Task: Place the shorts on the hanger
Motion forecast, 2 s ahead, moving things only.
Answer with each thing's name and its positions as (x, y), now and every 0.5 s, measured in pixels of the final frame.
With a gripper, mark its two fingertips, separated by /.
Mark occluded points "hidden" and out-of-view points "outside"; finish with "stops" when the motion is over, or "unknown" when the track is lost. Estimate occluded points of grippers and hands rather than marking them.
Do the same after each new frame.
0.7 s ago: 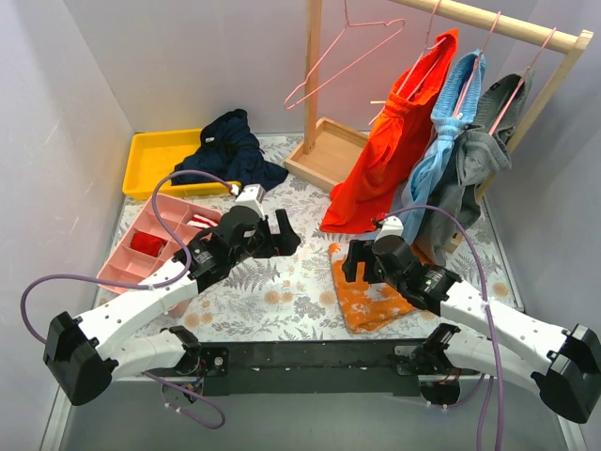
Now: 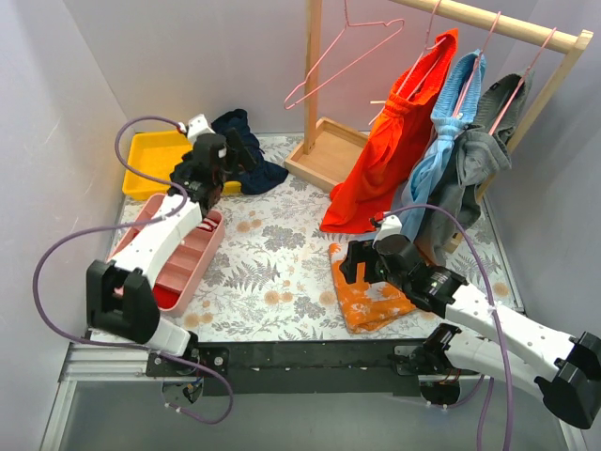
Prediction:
navy blue shorts: (232, 156) (232, 156) (232, 156) (218, 140) (217, 142)
robot's left gripper: (218, 170)/(248, 154) (196, 156)/(219, 145) (212, 164)/(214, 163) (188, 82)/(192, 80) (180, 53)/(185, 52)
robot's right gripper: (341, 266)/(369, 261) (340, 268)/(367, 261) (336, 270)/(363, 263) (334, 262)/(360, 254) (332, 248)/(358, 240)

